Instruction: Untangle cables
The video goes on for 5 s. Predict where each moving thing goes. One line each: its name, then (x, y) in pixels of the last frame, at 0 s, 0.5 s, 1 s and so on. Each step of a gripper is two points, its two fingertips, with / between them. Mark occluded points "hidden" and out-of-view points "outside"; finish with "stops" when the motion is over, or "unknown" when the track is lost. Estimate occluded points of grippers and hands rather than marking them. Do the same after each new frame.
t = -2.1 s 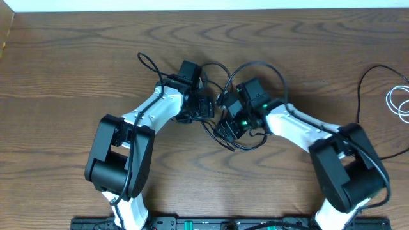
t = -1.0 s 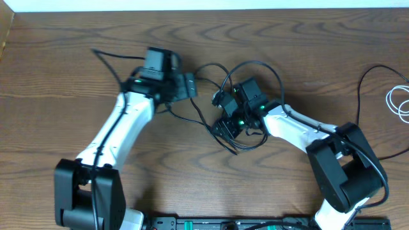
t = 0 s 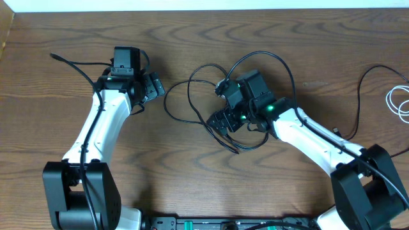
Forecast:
looped black cable: (215, 111) (215, 111) (215, 111) (216, 108) (218, 105) (231, 98) (284, 76) (331, 77) (347, 82) (343, 87) (340, 91)
right gripper: (208, 123)/(216, 118) (213, 151)/(236, 135) (218, 148)/(235, 136) (227, 134)/(231, 131) (229, 122)/(233, 119) (241, 106)/(245, 103) (289, 76)/(293, 74) (329, 70)/(333, 70) (341, 80)/(347, 80) (329, 85)/(355, 85) (322, 86)/(360, 86)

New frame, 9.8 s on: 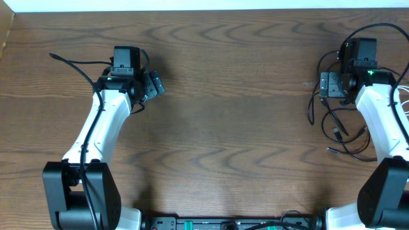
right gripper: (321, 86)/(360, 86) (307, 111)/(346, 109) (299, 147)/(340, 144) (299, 166)/(340, 163) (301, 171)/(341, 168) (305, 161)/(345, 160) (311, 152)/(351, 152) (318, 133)/(362, 133) (328, 112)/(376, 113) (332, 107)/(385, 107) (327, 111)/(379, 110)

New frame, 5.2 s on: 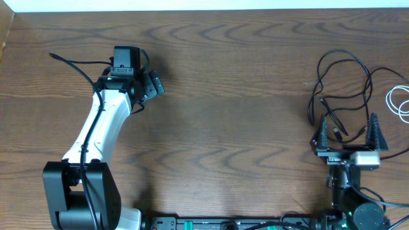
right gripper: (323, 114)/(374, 113) (305, 125)/(347, 120) (302, 129)/(343, 125) (300, 132)/(341, 128) (304, 128)/(346, 125) stops

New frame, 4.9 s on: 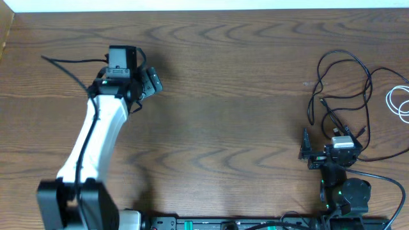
left gripper: (120, 102)/(159, 86) (115, 96)/(155, 80) (113, 91)/(152, 75) (116, 125)/(153, 109) (112, 142)/(149, 130) (109, 145)/(146, 134) (111, 138)/(148, 131) (113, 132)/(150, 128) stops

